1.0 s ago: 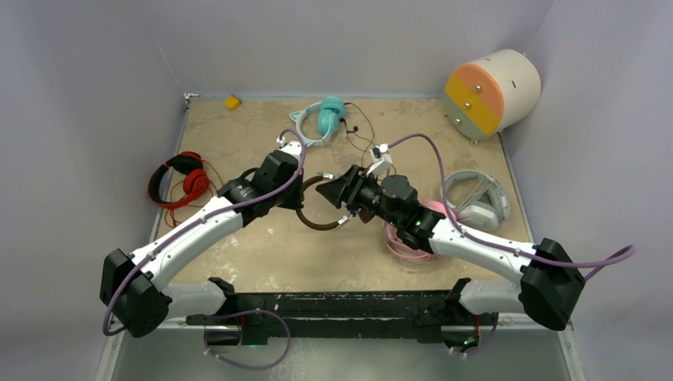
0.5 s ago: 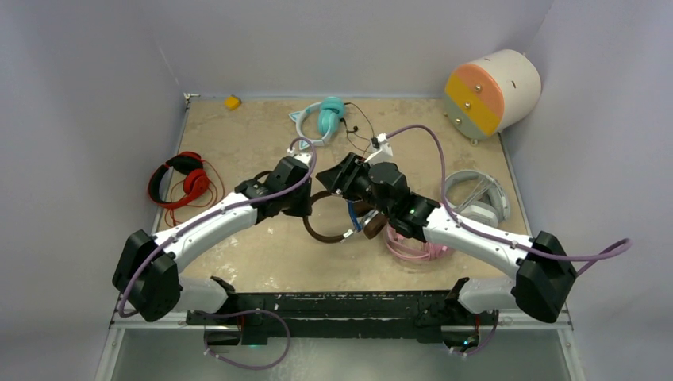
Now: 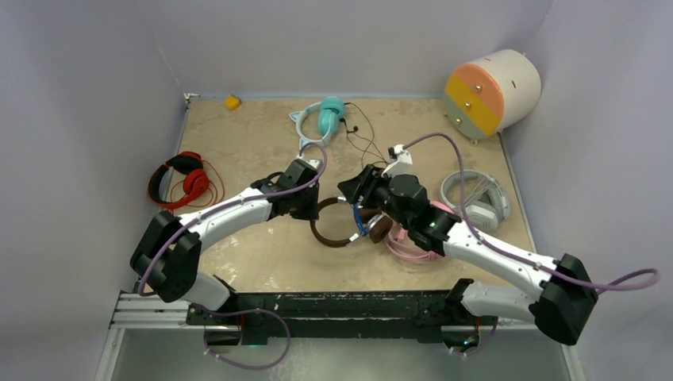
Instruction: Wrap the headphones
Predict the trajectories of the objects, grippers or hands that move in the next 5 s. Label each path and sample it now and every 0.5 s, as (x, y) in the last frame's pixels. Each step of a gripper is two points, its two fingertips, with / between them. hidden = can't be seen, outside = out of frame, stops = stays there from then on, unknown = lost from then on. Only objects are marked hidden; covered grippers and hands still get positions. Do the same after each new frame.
brown headphones with blue cable: (350, 219) (344, 213) (331, 213) (330, 215) (327, 218) (327, 218) (326, 218) (319, 216) stops
pink headphones: (417, 231) (417, 231) (417, 231) (417, 231) (417, 231) (417, 231) (416, 229) (397, 217) (388, 212) stops
robot's left gripper: (317, 217)/(318, 217) (311, 213)/(313, 213) (299, 221)/(300, 221) (294, 222)/(309, 217) (274, 198)/(303, 194) (265, 202)/(296, 197) (262, 204)/(294, 199) (260, 202)/(291, 196) (241, 187)/(275, 185) (212, 189)/(243, 180) (219, 184)/(250, 179)
robot's right gripper: (339, 184)/(354, 185) (351, 193)/(368, 189) (355, 196)/(374, 189) (380, 187)/(403, 183) (418, 191)/(445, 198) (457, 217)/(457, 217) (459, 233)/(459, 233) (430, 201)/(434, 203) (416, 186)/(439, 190) (409, 172)/(436, 171) (424, 180)/(452, 177)

